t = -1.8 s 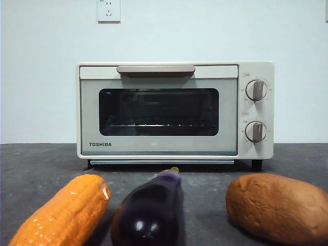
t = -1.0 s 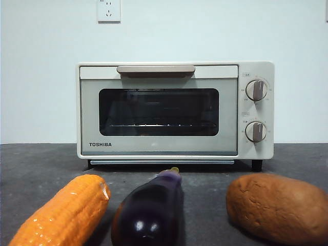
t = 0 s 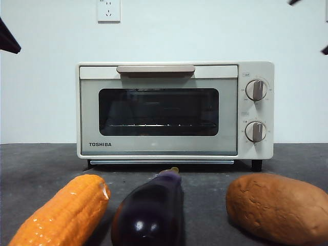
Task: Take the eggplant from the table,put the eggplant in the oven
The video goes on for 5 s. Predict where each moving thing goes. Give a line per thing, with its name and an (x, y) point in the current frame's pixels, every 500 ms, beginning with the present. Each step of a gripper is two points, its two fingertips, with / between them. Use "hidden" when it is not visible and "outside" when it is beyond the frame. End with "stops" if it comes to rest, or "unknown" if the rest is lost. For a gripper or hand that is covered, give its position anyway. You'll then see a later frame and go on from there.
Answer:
purple eggplant: (150, 211) (150, 211) (150, 211) (165, 213) (233, 115) hidden hidden hidden hidden (227, 13) (199, 51)
oven door with glass window: (159, 110) (159, 110) (159, 110) (159, 110) (159, 110) (159, 110) (158, 110) (157, 122) (155, 155) (155, 165) (155, 165)
left gripper: (18, 52)/(20, 49) (27, 50)/(30, 47) (28, 50)/(31, 47) (27, 52)/(30, 48) (49, 51)/(53, 47) (109, 53)/(112, 51) (145, 64)/(148, 62) (157, 68)/(162, 66) (141, 64)/(145, 62) (33, 80)/(37, 77) outside
right gripper: (290, 4)/(322, 52) (219, 35)/(260, 82) (157, 127)/(212, 149) (136, 189)/(186, 190) (174, 119)/(209, 113) outside outside outside outside outside (148, 78)/(158, 69)

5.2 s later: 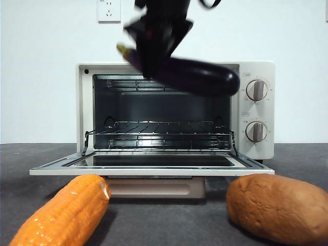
purple eggplant: (183, 73) (172, 108) (170, 115) (172, 117) (172, 117) (172, 117) (172, 117) (172, 117) (173, 109) (172, 109) (173, 111)
oven door with glass window: (155, 165) (155, 165) (155, 165) (155, 165) (155, 165) (155, 165) (155, 165) (156, 164) (157, 138) (159, 113) (160, 110)
left gripper: outside outside outside outside (20, 155)/(25, 151) (26, 197)/(31, 193) (36, 194)/(41, 188) (42, 189)/(46, 184) (62, 154)/(65, 151) (84, 92)/(86, 89) (67, 50)/(71, 47)
right gripper: (148, 78)/(158, 69) (149, 116)/(156, 110) (147, 121)/(154, 116) (143, 112)/(152, 103) (135, 84)/(149, 69) outside outside outside outside outside (276, 26)/(281, 28)

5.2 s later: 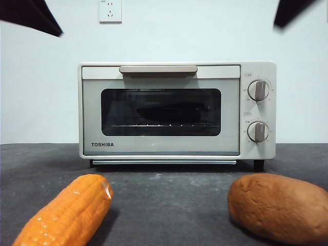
left gripper: (59, 36)/(63, 33) (15, 73)/(19, 70) (17, 96)/(21, 91) (17, 95)/(21, 90) outside outside outside outside outside outside outside
right gripper: (276, 26)/(281, 28) (318, 72)/(321, 76) (323, 77)/(326, 82) (323, 77)/(326, 82) (323, 77)/(326, 82) (323, 77)/(326, 82) (323, 77)/(326, 82) (325, 75)/(327, 80) (326, 73)/(327, 77) outside outside

